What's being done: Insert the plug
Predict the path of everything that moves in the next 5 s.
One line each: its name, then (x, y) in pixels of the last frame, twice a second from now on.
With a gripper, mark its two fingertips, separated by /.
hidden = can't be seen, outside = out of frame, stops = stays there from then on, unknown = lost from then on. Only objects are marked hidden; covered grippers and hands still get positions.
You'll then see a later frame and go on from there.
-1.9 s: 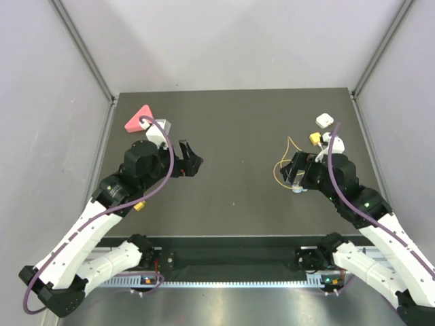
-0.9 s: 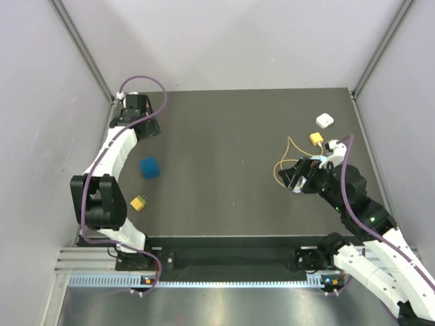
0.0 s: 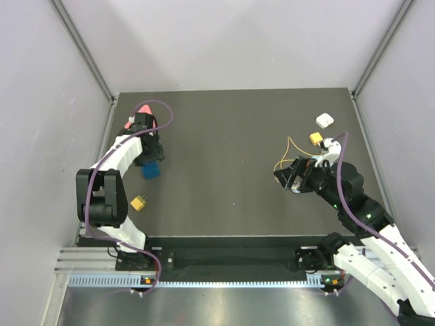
pink triangular power strip: (141, 120) (141, 120) (141, 120) (141, 120) (150, 127) (172, 140) (177, 143) stops
blue cube plug adapter: (150, 168) (150, 168) (150, 168) (150, 168) (150, 168) (150, 168) (150, 168) (152, 166) (174, 148) (204, 145) (216, 157)
robot's left gripper: (145, 165)/(160, 161) (137, 151)/(155, 146) (125, 121)/(141, 114) (131, 117)/(146, 111) (144, 125)/(157, 119) (172, 146)/(186, 141) (143, 164)/(162, 156) (141, 172)/(160, 167) (151, 169)/(165, 164) (203, 152)/(207, 142) (211, 166)/(213, 157)
robot's right gripper: (275, 171)/(296, 170) (274, 172)/(295, 171) (273, 171)/(294, 170) (271, 169)/(292, 168) (274, 170)/(295, 169) (279, 176)/(298, 173) (275, 185)/(293, 181) (274, 186)/(291, 181) (268, 183)/(284, 177) (254, 154)/(273, 135) (235, 167)/(246, 142)

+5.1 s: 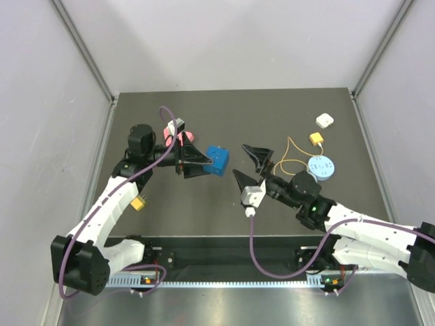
blue cube plug adapter: (216, 160) (216, 166) (215, 167) (215, 172) (216, 172) (217, 171) (217, 174) (217, 179) (218, 180) (219, 180) (217, 173)
robot's left gripper: (211, 170)/(213, 161) (211, 176)/(214, 167) (211, 179)/(214, 170) (211, 183)/(215, 174) (212, 184)/(215, 174) (210, 155)/(218, 148) (190, 150)/(205, 150) (197, 165)/(213, 166) (209, 177)/(226, 179) (215, 178)/(226, 178) (212, 173)/(224, 171)
robot's right gripper: (233, 169)/(242, 146) (226, 173)/(228, 155) (224, 170)/(225, 153) (222, 172)/(223, 156) (222, 172)/(222, 162) (223, 175)/(226, 160) (225, 184)/(231, 167) (225, 190)/(231, 174) (225, 188)/(231, 172) (225, 188)/(231, 173) (228, 189)/(240, 164)

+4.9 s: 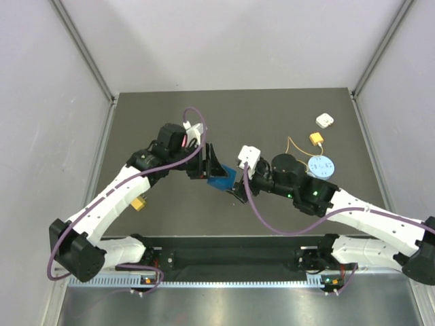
blue cube plug adapter: (222, 178) (185, 145) (168, 129) (164, 129) (161, 130) (161, 129) stops
robot's left gripper: (215, 176)/(227, 174) (169, 142)/(183, 137) (161, 127)/(174, 121) (156, 131)/(169, 127) (154, 130)/(167, 126) (154, 130)/(167, 126) (154, 130)/(167, 126) (154, 129)/(167, 125) stops
robot's right gripper: (227, 188)/(238, 166) (242, 189)/(257, 168) (242, 187)/(259, 169) (241, 187)/(259, 169) (242, 187)/(259, 169) (241, 188)/(259, 170) stops

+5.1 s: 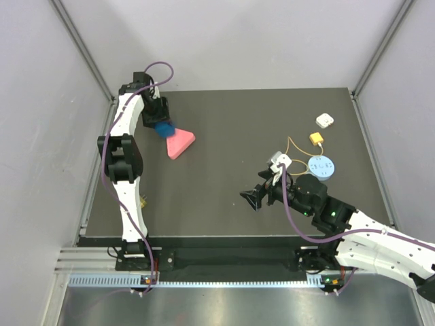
pink triangular power strip: (179, 142) (179, 141) (181, 140) (186, 141) (192, 143) (196, 144) stops
blue cube plug adapter: (164, 128) (165, 127) (167, 126) (173, 127) (179, 128) (184, 130) (184, 130) (185, 129) stops
robot's left gripper: (158, 128)/(171, 125) (158, 128)/(171, 125) (162, 126)/(175, 123) (163, 127)/(176, 123) (174, 129)/(186, 126) (177, 130)/(189, 126) (176, 131)/(189, 126) (177, 130)/(190, 126) (180, 129)/(193, 126) (182, 128)/(194, 127) (181, 129)/(193, 129)
robot's right gripper: (241, 191)/(258, 173) (241, 192)/(258, 174) (241, 192)/(258, 174) (241, 192)/(258, 174) (241, 165)/(258, 161) (213, 140)/(227, 143) (208, 135)/(221, 138) (207, 138)/(214, 139) (207, 138)/(210, 139) (209, 140)/(215, 141) (226, 141)/(234, 141)

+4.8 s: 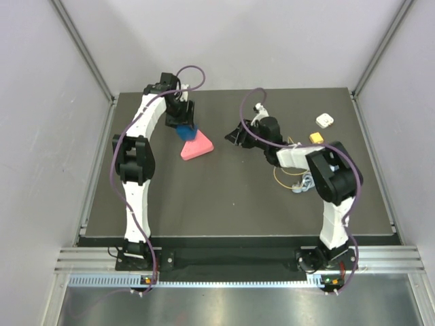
pink triangular power strip: (196, 145) (196, 145) (196, 145) (197, 145) (198, 145) (201, 145) (204, 145) (209, 145) (212, 144) stops
blue cube plug adapter: (187, 132) (188, 124) (189, 127) (191, 128) (190, 128) (194, 128) (196, 130) (200, 129) (204, 128) stops
robot's left gripper: (180, 129)/(193, 129) (182, 122)/(194, 123) (183, 126)/(195, 126) (184, 126)/(197, 127) (185, 126)/(197, 127) (188, 126)/(201, 127) (190, 128)/(203, 129) (194, 130)/(207, 129) (198, 128)/(212, 128) (199, 127)/(213, 128) (196, 138)/(214, 139)
robot's right gripper: (225, 138)/(232, 139) (231, 150)/(239, 149) (232, 150)/(242, 149) (233, 150)/(242, 148) (233, 150)/(243, 149) (235, 149)/(244, 148) (236, 149)/(245, 148) (236, 148)/(245, 148) (238, 151)/(246, 151) (242, 154)/(250, 155) (246, 153)/(256, 153)

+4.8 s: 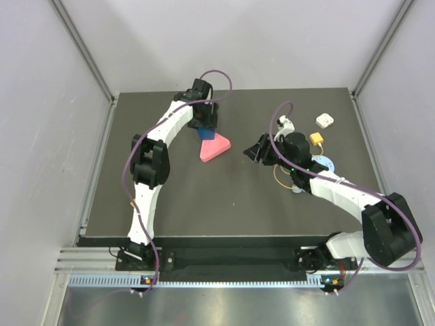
small yellow plug: (139, 203) hidden hidden hidden (139, 203) (139, 203) (139, 203) (139, 203) (142, 199) (148, 192) (148, 192)
robot's left gripper: (199, 130)/(214, 130) (193, 139)/(212, 141) (198, 118)/(198, 118) (201, 128)/(201, 128) (182, 121)/(193, 121) (124, 162)/(141, 148) (129, 203)/(137, 186) (130, 213)/(135, 196) (137, 207)/(141, 195) (171, 170)/(184, 161) (144, 180)/(161, 171)
robot's right gripper: (244, 152)/(254, 152) (247, 152)/(257, 152) (248, 153)/(258, 154) (248, 153)/(258, 154) (245, 156)/(256, 156) (245, 167)/(262, 166) (242, 170)/(259, 168) (242, 169)/(259, 167) (243, 170)/(260, 167) (242, 171)/(258, 168) (238, 175)/(255, 172)

